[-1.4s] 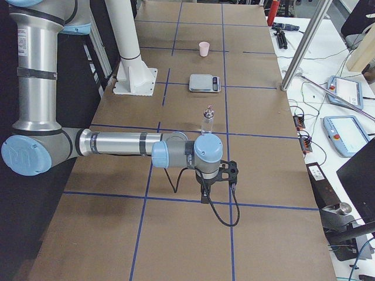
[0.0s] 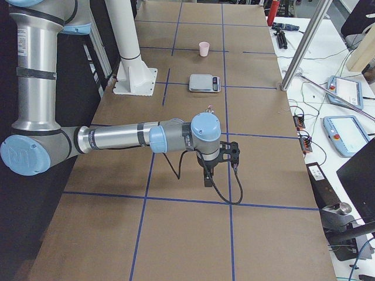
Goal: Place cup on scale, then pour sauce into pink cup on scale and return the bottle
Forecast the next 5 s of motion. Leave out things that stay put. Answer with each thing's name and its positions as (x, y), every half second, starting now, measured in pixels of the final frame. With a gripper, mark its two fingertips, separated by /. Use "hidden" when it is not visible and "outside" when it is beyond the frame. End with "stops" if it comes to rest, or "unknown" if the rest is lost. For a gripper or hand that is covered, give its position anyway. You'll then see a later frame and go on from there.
robot's left gripper: outside (213, 10)/(211, 12) (209, 22)/(210, 26) (204, 33)/(205, 38) (202, 37)/(202, 43) (203, 41)/(204, 46) (203, 42)/(203, 47) (201, 45)/(202, 49) (202, 47)/(202, 48) (204, 42)/(204, 42) (205, 47)/(206, 47)
robot's right gripper: (209, 163)/(209, 183) (210, 157)/(211, 177) (210, 157)/(211, 177) (212, 154)/(213, 174) (212, 151)/(213, 172) (212, 151)/(213, 171) (213, 150)/(214, 171) stops

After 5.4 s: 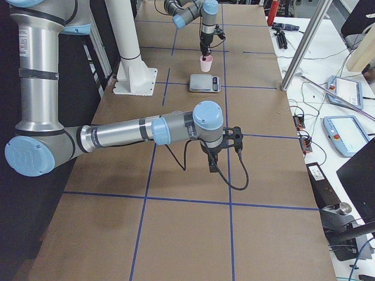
pink cup: (206, 64) (204, 69) (203, 74) stops
robot's left gripper: (203, 60)/(203, 60) (201, 69)/(202, 69) (200, 72)/(200, 72) (200, 72)/(201, 72) (198, 67)/(201, 72) (194, 53)/(197, 59) (200, 36)/(200, 42) (210, 24)/(210, 30) (216, 17)/(215, 23) stops
robot's right gripper: (213, 148)/(214, 168) (213, 147)/(214, 168) (214, 147)/(215, 167) (214, 147)/(215, 167) (215, 144)/(216, 164) (213, 130)/(214, 149) (206, 104)/(205, 122) (196, 94)/(194, 109) (194, 107)/(194, 122) (192, 115)/(193, 128) (195, 117)/(197, 129)

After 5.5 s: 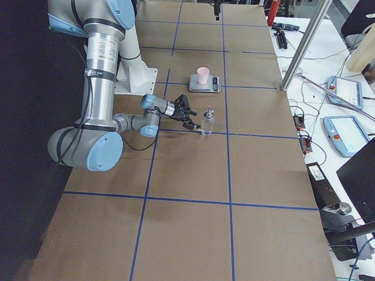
clear glass sauce bottle: (207, 122) (207, 122) (207, 122) (207, 122) (207, 122) (207, 122) (208, 120) (209, 119) (211, 112) (214, 100) (216, 92)
robot's left gripper: (218, 15)/(217, 21) (218, 15)/(217, 21) (218, 15)/(217, 22) (218, 15)/(217, 22) (218, 15)/(217, 22) (218, 15)/(217, 22) (218, 15)/(217, 22) (218, 15)/(217, 22) (218, 14)/(217, 21) (220, 8)/(217, 15) outside/(220, 3)
robot's right gripper: (197, 115)/(200, 127) (198, 118)/(201, 129) (200, 120)/(202, 132) (203, 122)/(206, 133) (207, 121)/(210, 132) (208, 120)/(211, 131) (210, 118)/(213, 130) (211, 118)/(214, 128) (215, 111)/(217, 120) (218, 101)/(221, 108) (220, 90)/(224, 96)

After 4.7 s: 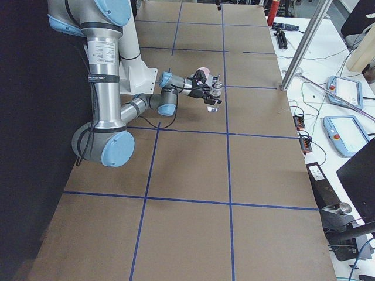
clear glass sauce bottle: (215, 95) (217, 89) (217, 86) (215, 83) (212, 82) (211, 81) (210, 81) (210, 80) (209, 80) (209, 78) (210, 76)
robot's left gripper: (221, 4)/(219, 11) outside outside outside stops
robot's right gripper: (218, 95)/(221, 102) (221, 89)/(225, 93) (223, 89)/(227, 91) (220, 88)/(224, 87) (216, 85)/(219, 82) (215, 86)/(217, 81) (215, 85)/(217, 78) (215, 85)/(216, 77) (215, 85)/(216, 76) (215, 84)/(217, 75) (216, 81)/(217, 71)

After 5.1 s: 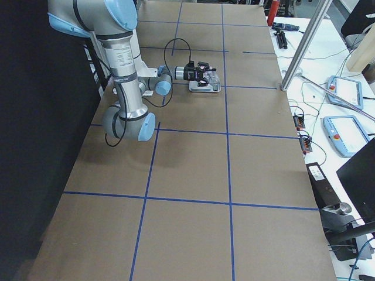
clear glass sauce bottle: (210, 76) (210, 74) (210, 73) (209, 73) (208, 75) (208, 76) (207, 75) (207, 75) (208, 82) (208, 91) (209, 100)
robot's right gripper: (216, 81)/(217, 71) (216, 79)/(217, 69) (216, 78)/(216, 67) (215, 77)/(215, 67) (214, 78)/(215, 69) (214, 80)/(215, 72) (214, 80)/(215, 73) (213, 79)/(215, 75) (211, 82)/(213, 81) (213, 94)/(215, 98) (214, 100)/(216, 107)

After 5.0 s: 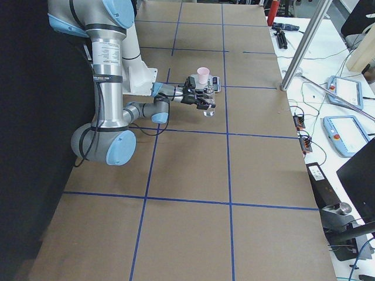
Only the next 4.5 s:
clear glass sauce bottle: (209, 100) (211, 108) (212, 114) (212, 117) (212, 121) stops
robot's right gripper: (214, 100)/(216, 106) (215, 104)/(216, 112) (216, 114)/(217, 122) (216, 118)/(217, 127) (216, 121)/(217, 129) (216, 122)/(217, 130) (215, 121)/(216, 130) (214, 118)/(215, 130) (212, 117)/(214, 129) (211, 117)/(213, 129)

